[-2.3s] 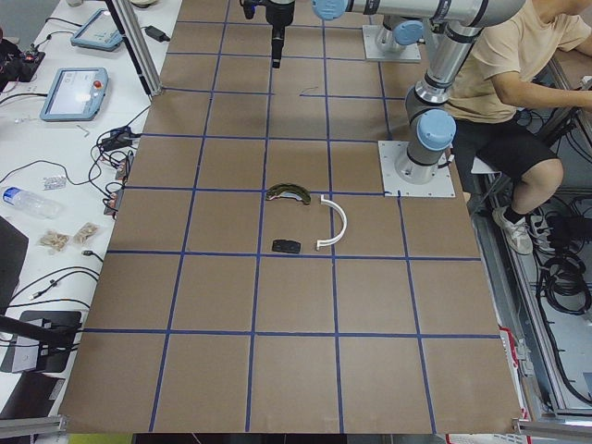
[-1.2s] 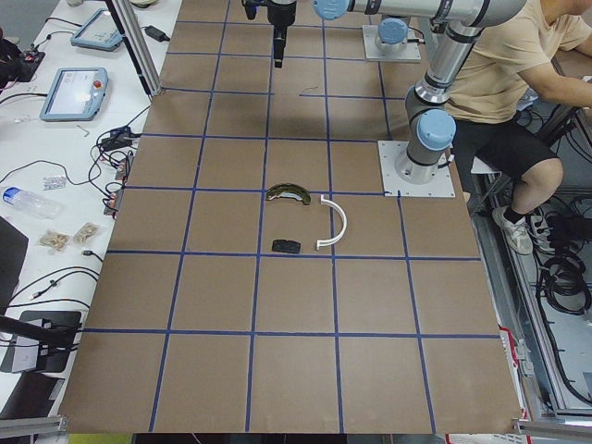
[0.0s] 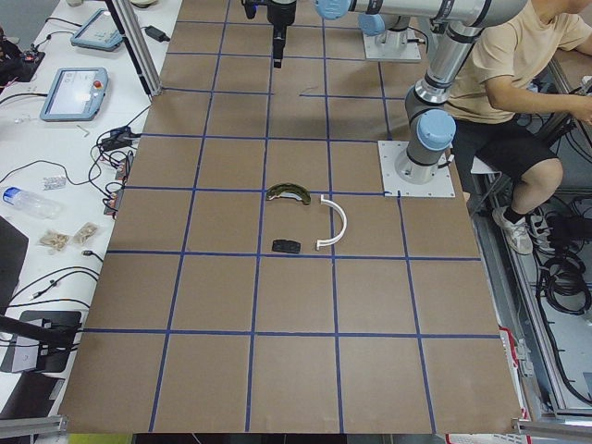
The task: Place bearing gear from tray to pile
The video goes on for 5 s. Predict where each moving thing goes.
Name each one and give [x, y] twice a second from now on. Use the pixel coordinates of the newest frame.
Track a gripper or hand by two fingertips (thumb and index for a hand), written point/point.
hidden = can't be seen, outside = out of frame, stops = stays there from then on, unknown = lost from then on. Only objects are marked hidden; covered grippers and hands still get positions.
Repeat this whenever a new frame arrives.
green-handled reacher tool: hidden hidden hidden hidden [568, 126] [550, 137] [522, 155] [494, 172] stops
hand on the left: outside outside outside outside [547, 113]/[546, 121] [541, 117]/[539, 126] [532, 124]/[528, 133] [524, 130]/[518, 139] [525, 132]/[520, 142] [526, 133]/[522, 144] [522, 125]/[517, 137]
hand on the right: outside outside outside outside outside outside outside [525, 132]/[521, 142] [525, 139]/[521, 149] [525, 145]/[520, 155] [520, 137]/[515, 148]
robot's right gripper: outside outside outside outside outside outside outside outside [266, 10]/[267, 7] [274, 52]/[273, 48] [280, 92]/[278, 89]

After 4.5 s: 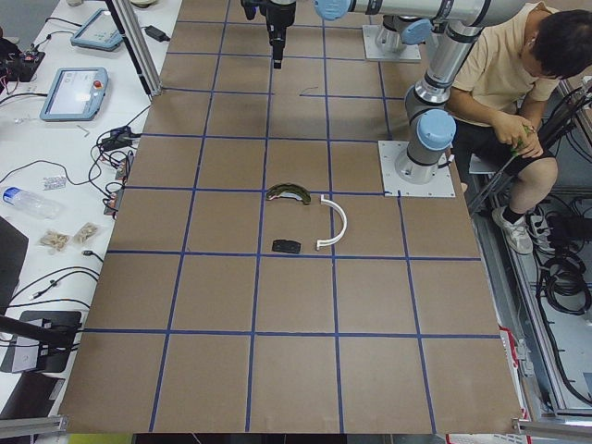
small black bearing gear: hidden hidden hidden [282, 111] [282, 111] [282, 111] [282, 111] [282, 111] [281, 121] [278, 144] [275, 167]
green-handled reacher tool: [498, 174] [496, 169] [495, 165] [494, 161] [496, 159] [500, 161] [500, 162] [501, 164] stops
hand on the left: [526, 133]/[523, 144] [522, 126]/[518, 138] [517, 118]/[512, 131] [508, 116]/[503, 128] [493, 124]/[489, 134] [502, 128]/[497, 138] [504, 128]/[500, 138] [506, 129]/[502, 138] [505, 133]/[502, 142] [502, 140]/[498, 150] [499, 148]/[494, 158]
hand on the right: [525, 145]/[521, 155] [520, 138]/[516, 148] [515, 130]/[511, 141] [511, 124]/[507, 135] [512, 121]/[508, 133] [521, 122]/[515, 135] [519, 124]/[514, 137] [520, 126]/[515, 138] [521, 128]/[516, 140] stops
robot's left gripper: [277, 70]/[279, 52] [278, 70]/[280, 52] [280, 72]/[281, 54] [283, 87]/[283, 70] [278, 104]/[278, 89] [280, 114]/[280, 99] [281, 116]/[281, 102] [282, 115]/[282, 108] [277, 111]/[277, 107] [267, 119]/[267, 114] [271, 158]/[272, 153]
robot's right gripper: [274, 49]/[273, 45] [279, 91]/[278, 87] [274, 91]/[272, 82] [259, 34]/[258, 21] outside outside outside outside outside stops

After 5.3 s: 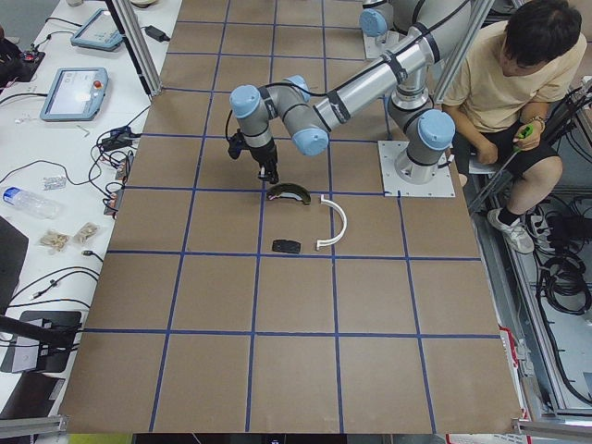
small black bearing gear: [274, 180] [277, 203] [280, 208] stops
green-handled reacher tool: [503, 168] [501, 173] [496, 171] [497, 175] [509, 194] [518, 212] [521, 212] stops
hand on the left: [497, 153]/[492, 163] [493, 158]/[488, 167] [492, 159]/[486, 168] [492, 165]/[486, 174] [494, 184]/[488, 195] [500, 209]/[495, 221] outside outside outside outside outside
hand on the right: [520, 133]/[515, 144] [516, 138]/[511, 149] [508, 138]/[504, 149] [507, 145]/[505, 156] [525, 168]/[522, 178] [538, 186]/[534, 196] [542, 186]/[538, 196] [545, 187]/[542, 196] stops
robot's left gripper: [274, 184]/[276, 178] [277, 206]/[278, 201] [279, 215]/[281, 206] [267, 209]/[273, 190] [258, 178]/[263, 157] [262, 136]/[262, 117] [272, 106]/[270, 90] [286, 113]/[285, 98] [287, 116]/[286, 103] [289, 114]/[289, 107] [285, 111]/[285, 106]
robot's right gripper: outside [266, 9]/[266, 7] [276, 52]/[277, 49] [287, 91]/[287, 88] [286, 102]/[288, 96] [263, 51]/[267, 39] outside outside outside outside outside

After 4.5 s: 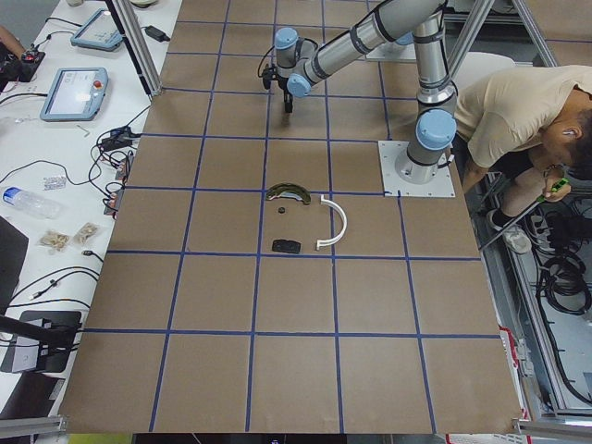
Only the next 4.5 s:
small black bearing gear: [289, 110] [282, 112] [276, 118] [275, 159] [273, 199] [275, 223] [282, 222] stops
green-handled reacher tool: [525, 212] [524, 213] [523, 214] [521, 215] [518, 216] [515, 216] [511, 216] stops
hand on the left: outside outside [476, 189]/[465, 194] [485, 185]/[474, 192] [493, 181]/[483, 189] stops
hand on the right: [548, 187]/[545, 196] [546, 188]/[543, 197] [545, 189]/[542, 198] [542, 189]/[539, 198] [539, 189]/[536, 199] [535, 190]/[532, 199] [529, 190]/[527, 198] stops
robot's left gripper: [289, 114]/[288, 107] [286, 111]/[286, 106] [275, 119]/[275, 113] [269, 166]/[270, 160] [269, 214]/[271, 207] [279, 223]/[281, 214] [267, 221]/[274, 200] [260, 168]/[264, 145] [278, 101]/[276, 80] [282, 71]/[282, 53]

